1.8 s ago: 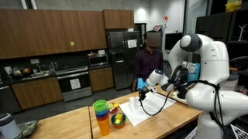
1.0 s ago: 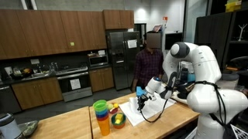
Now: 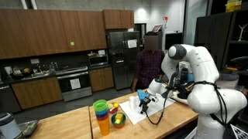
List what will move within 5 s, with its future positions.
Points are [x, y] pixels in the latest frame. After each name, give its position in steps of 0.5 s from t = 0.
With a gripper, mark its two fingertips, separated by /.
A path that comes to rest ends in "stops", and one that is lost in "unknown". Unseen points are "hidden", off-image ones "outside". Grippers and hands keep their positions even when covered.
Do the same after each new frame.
gripper: [141, 115]/[139, 108] [140, 106]/[140, 100] [146, 113]/[144, 107] [145, 107]/[144, 100] [144, 105]/[145, 99] [141, 101]/[145, 96] [139, 101]/[145, 99] [138, 97]/[146, 98] [137, 94]/[145, 96] [135, 96]/[142, 99] [135, 96]/[142, 100]

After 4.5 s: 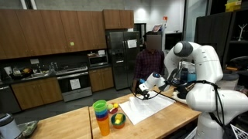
white towel: [146, 107] [146, 107] [146, 107] [146, 107] [146, 107] [145, 109] [144, 111] stops
gripper: [135, 96]/[142, 99] [135, 96]/[142, 100] [135, 96]/[142, 100] [135, 96]/[142, 100] [135, 98]/[142, 102] [132, 111]/[135, 113] [131, 113]/[134, 116] [130, 112]/[135, 116] [131, 114]/[132, 115] [130, 110]/[130, 110] [122, 114]/[123, 115]

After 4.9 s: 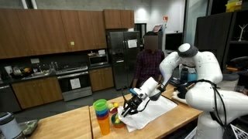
gripper: [123, 113]/[124, 113] [122, 114]/[124, 116] [121, 115]/[125, 119] [115, 117]/[123, 125] [118, 109]/[127, 116] [124, 120]/[135, 124] [131, 132]/[144, 134] stops

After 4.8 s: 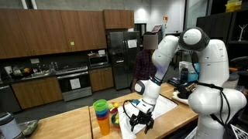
gripper: [131, 131]/[144, 133] outside/[152, 137] outside outside outside outside/[167, 134] outside/[168, 134] outside/[173, 133] outside/[174, 132] outside/[174, 132] outside/[175, 130]

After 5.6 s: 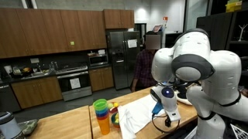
gripper: [169, 128]/[173, 118] [169, 125]/[172, 115] [169, 124]/[171, 114] [169, 121]/[167, 110] [170, 118]/[166, 108] [170, 118]/[165, 108] [167, 114]/[159, 106] [167, 112]/[157, 106] [166, 113]/[156, 108] [163, 113]/[152, 112] [161, 115]/[150, 115]

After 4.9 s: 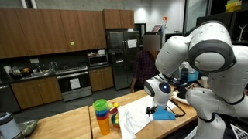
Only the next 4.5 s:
gripper: [162, 115]/[151, 115] [154, 123]/[143, 126] outside outside outside [163, 137]/outside [163, 137]/outside [166, 135]/outside [161, 137]/outside [161, 137]/outside

